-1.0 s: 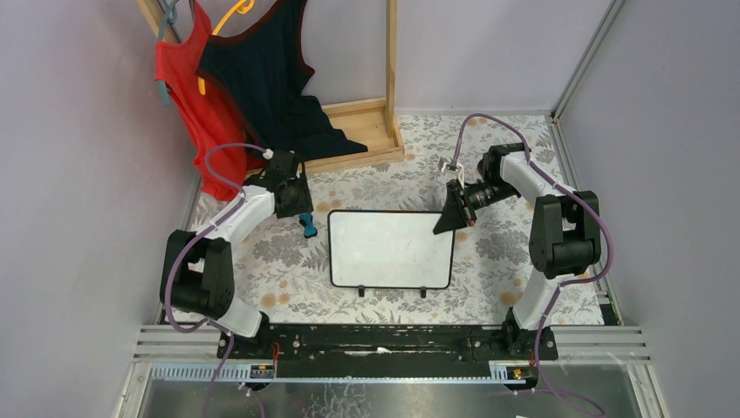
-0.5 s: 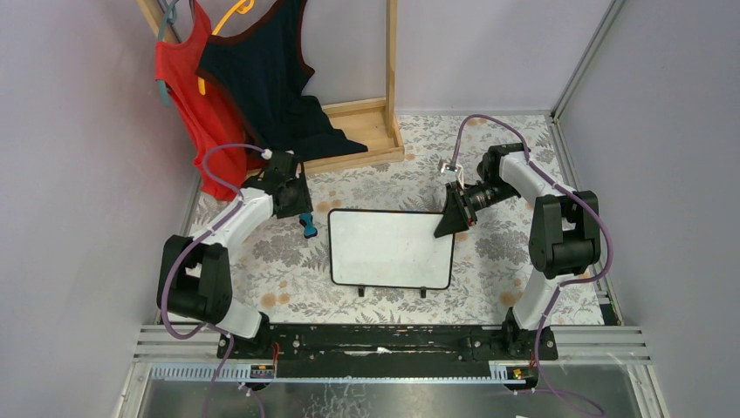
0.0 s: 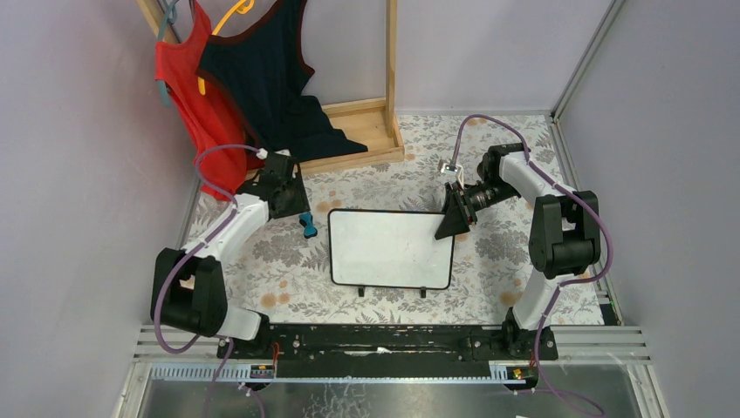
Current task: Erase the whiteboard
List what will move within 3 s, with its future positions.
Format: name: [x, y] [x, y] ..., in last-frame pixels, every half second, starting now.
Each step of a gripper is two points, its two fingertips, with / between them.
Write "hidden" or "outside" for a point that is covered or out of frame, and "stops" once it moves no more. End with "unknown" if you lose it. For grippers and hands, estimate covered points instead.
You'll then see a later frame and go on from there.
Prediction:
robot's left gripper: [291, 209]/[305, 206] [291, 208]/[305, 205] [291, 207]/[305, 204] [289, 207]/[302, 204] [286, 201]/[300, 197] [288, 198]/[302, 194] [289, 192]/[303, 188]
robot's right gripper: [435, 237]/[433, 231] [441, 228]/[439, 221] [458, 216]/[458, 210] [487, 190]/[489, 187] [508, 200]/[522, 201] stops

